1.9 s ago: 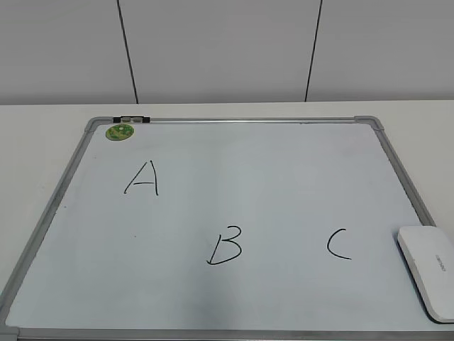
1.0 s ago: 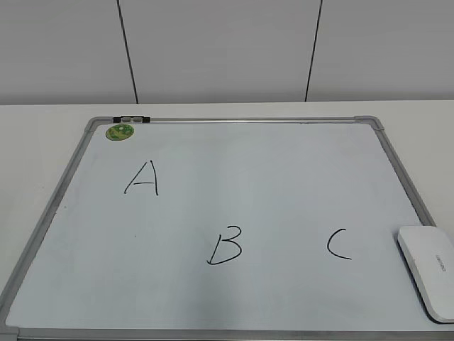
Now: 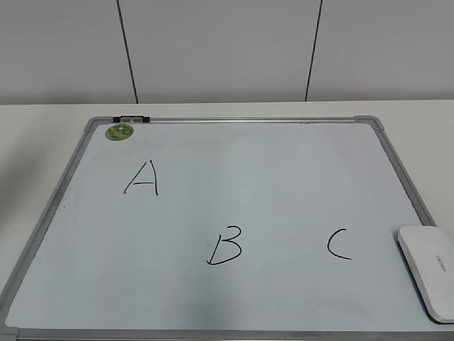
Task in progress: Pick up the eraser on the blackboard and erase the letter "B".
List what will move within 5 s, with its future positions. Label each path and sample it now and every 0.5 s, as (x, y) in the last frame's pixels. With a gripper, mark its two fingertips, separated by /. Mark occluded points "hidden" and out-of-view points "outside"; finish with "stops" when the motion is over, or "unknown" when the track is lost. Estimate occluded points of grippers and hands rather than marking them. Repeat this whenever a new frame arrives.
robot's left gripper: outside (8, 143)/(27, 143) (30, 148)/(48, 148) (47, 172)/(63, 171) (62, 182)/(77, 182) (64, 192)/(79, 191) (67, 194)/(81, 193) (75, 194)/(76, 194) stops

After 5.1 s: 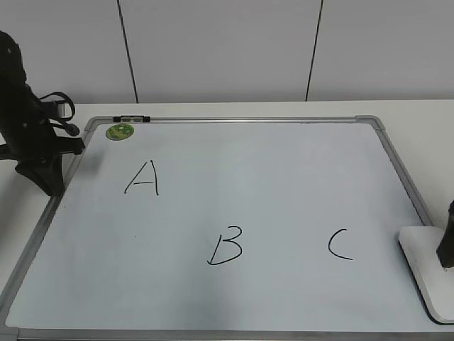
white eraser: (436, 272) (436, 272) (436, 272) (436, 272) (434, 272) (395, 258) (324, 232) (270, 216) (250, 230) (221, 243) (191, 233)
robot's right gripper: (452, 262)/outside (428, 272)/outside (422, 274)/outside (407, 270)/outside (412, 272)/(451, 271) (379, 238)/(416, 239) (293, 203)/(324, 197) (244, 224)/(272, 212) (227, 237)/(255, 221) (196, 262)/(226, 242) (178, 269)/(209, 249)

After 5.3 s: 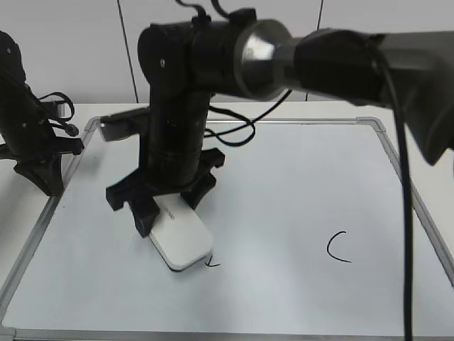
white eraser: (174, 227) (203, 191) (216, 213) (204, 254) (208, 253) (211, 251) (232, 232) (299, 203) (367, 174) (396, 168) (398, 175)
robot's right gripper: (145, 226)/(179, 208) (198, 168)/(229, 154) (189, 216)/(220, 199) (177, 259)/(207, 238) (186, 256)/(216, 235) (189, 254)/(219, 233) (213, 233)/(241, 217) (265, 172)/(293, 160) (358, 161)/(390, 159) (380, 164)/(412, 164) (377, 172)/(409, 172)

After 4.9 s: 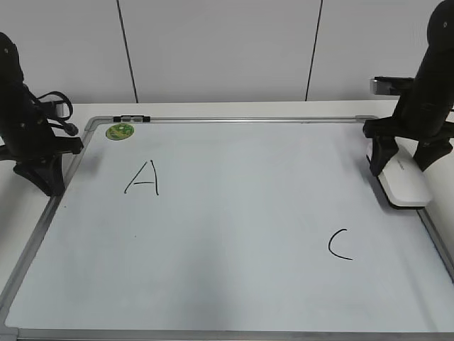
white eraser: (399, 175) (397, 179) (395, 187) stops
robot's left gripper: (70, 195)/(75, 194) (70, 195)/(75, 194) (70, 195)/(75, 194) (55, 177)/(78, 176) (14, 112)/(47, 112) outside outside outside stops
robot's right gripper: (378, 172)/(409, 172) (376, 178)/(407, 178) (373, 184)/(409, 184) (379, 160)/(418, 160) (400, 127)/(441, 127) (414, 171)/outside outside outside stops

